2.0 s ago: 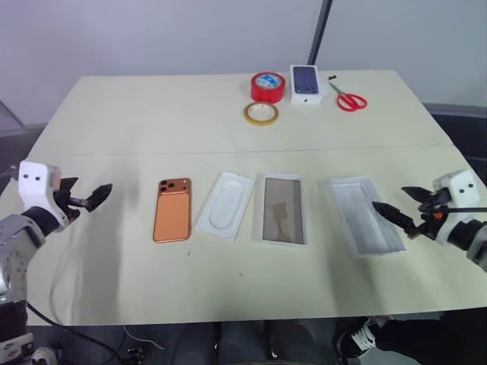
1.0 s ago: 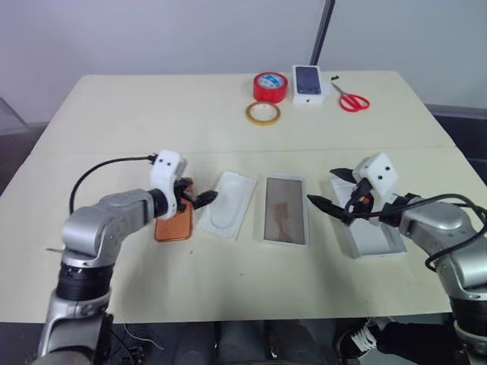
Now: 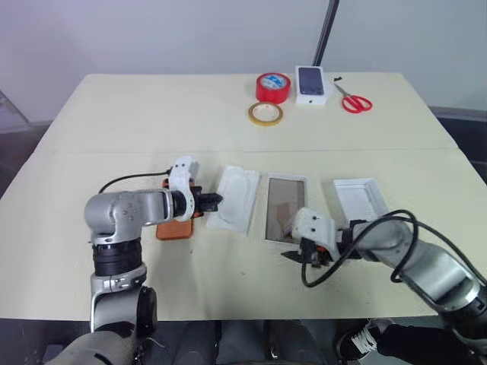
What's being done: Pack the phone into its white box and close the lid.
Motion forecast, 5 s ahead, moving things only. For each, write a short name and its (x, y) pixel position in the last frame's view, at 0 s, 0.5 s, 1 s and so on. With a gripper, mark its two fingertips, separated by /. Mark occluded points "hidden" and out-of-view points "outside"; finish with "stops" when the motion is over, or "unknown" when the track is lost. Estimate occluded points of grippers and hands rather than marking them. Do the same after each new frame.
orange phone: (174, 209) (174, 209) (174, 209) (174, 209) (174, 209) (174, 209) (174, 209) (174, 209) (186, 209) (190, 206) (188, 205)
white moulded insert tray: (234, 199) (208, 168) (229, 170) (241, 186) (247, 195) (250, 201) stops
white box base with brown interior: (285, 210) (259, 216) (252, 202) stops
left gripper: (223, 198)/(218, 205) (197, 172)/(194, 177) (216, 173)/(214, 182) (215, 184)/(207, 187) (203, 189)/(186, 183) (193, 208)/(173, 188) (197, 209)/(177, 192) (167, 202)/(158, 208) (194, 211)/(178, 217) (200, 208)/(187, 216) (196, 205)/(189, 211)
right gripper: (281, 254)/(294, 221) (258, 255)/(272, 227) (255, 229)/(261, 195) (264, 206)/(269, 184) (255, 190)/(256, 179) (240, 188)/(240, 184) (245, 192)/(244, 188) (206, 203)/(205, 198) (199, 215)/(198, 211) (203, 216)/(202, 211) (202, 217)/(201, 212)

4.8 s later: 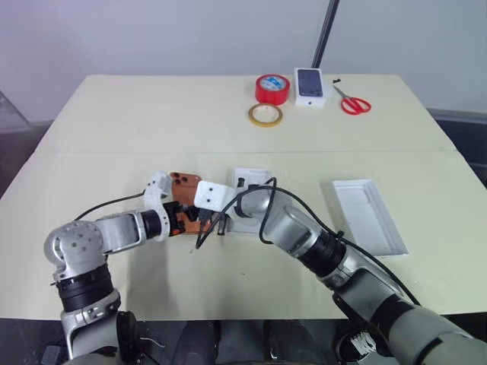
orange phone: (188, 204) (188, 206) (222, 194) (256, 188) (253, 192) (254, 199) (255, 202) (259, 203) (277, 210) (295, 222) (312, 234)
white moulded insert tray: (250, 201) (250, 201) (251, 202) (253, 202) (253, 202) (255, 203) (256, 204) (259, 204) (278, 212) (295, 223) (313, 235)
white box base with brown interior: (250, 202) (250, 202) (252, 202) (253, 203) (253, 203) (255, 204) (256, 205) (260, 205) (279, 212) (296, 224) (313, 236)
white box lid with orange phone picture: (368, 217) (368, 217) (371, 218) (373, 220) (373, 220) (373, 220) (373, 220) (373, 220) (378, 222) stops
left gripper: (199, 210)/(193, 216) (191, 198)/(185, 205) (220, 187)/(215, 193) (250, 181)/(246, 187) (248, 185)/(243, 191) (256, 184)/(242, 195) (228, 189)/(219, 203) (227, 200)/(224, 207) (251, 206)/(249, 209) (255, 208)/(254, 211) (259, 211)/(258, 213)
right gripper: (202, 216)/(202, 211) (202, 218)/(201, 214) (246, 199)/(246, 196) (291, 186)/(291, 182) (299, 192)/(300, 189) (299, 191)/(299, 188) (293, 194)/(294, 191) (283, 200)/(283, 197) (298, 208)/(299, 204) (322, 216)/(327, 210) (345, 224)/(354, 216)

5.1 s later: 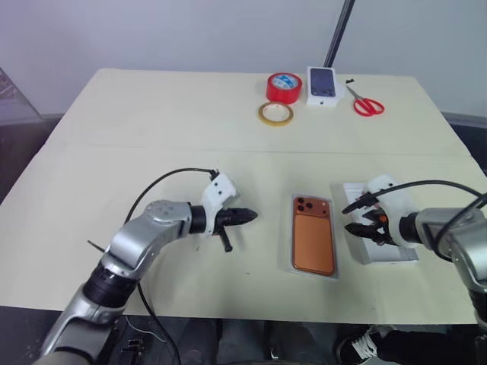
white box lid with orange phone picture: (378, 222) (362, 208) (301, 179) (283, 210) (297, 231) (303, 236) (307, 236) (312, 234) stops
left gripper: (258, 214)/(256, 216) (255, 217)/(253, 220) (243, 194)/(241, 197) (262, 204)/(260, 207) (294, 213)/(292, 215) (271, 222)/(270, 224) (275, 231)/(273, 233) (287, 221)/(285, 223) stops
right gripper: (345, 227)/(360, 216) (338, 213)/(342, 218) (290, 177)/(295, 181) (277, 190)/(281, 194) (321, 197)/(323, 200) (339, 211)/(340, 214) (336, 221)/(337, 224) stops

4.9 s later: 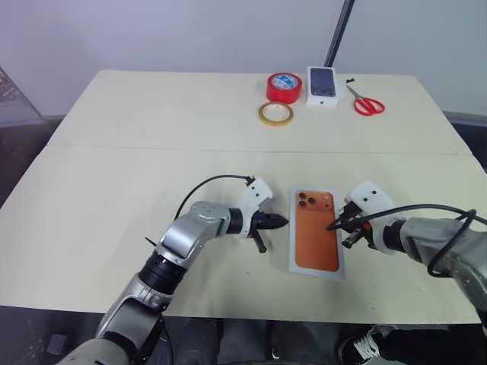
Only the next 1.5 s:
left gripper: (289, 221)/(288, 223) (292, 217)/(291, 219) (296, 213)/(294, 216) (286, 205)/(285, 208)
right gripper: (336, 221)/(336, 224) (333, 233)/(334, 236) (330, 245)/(331, 247) (330, 243)/(332, 246)

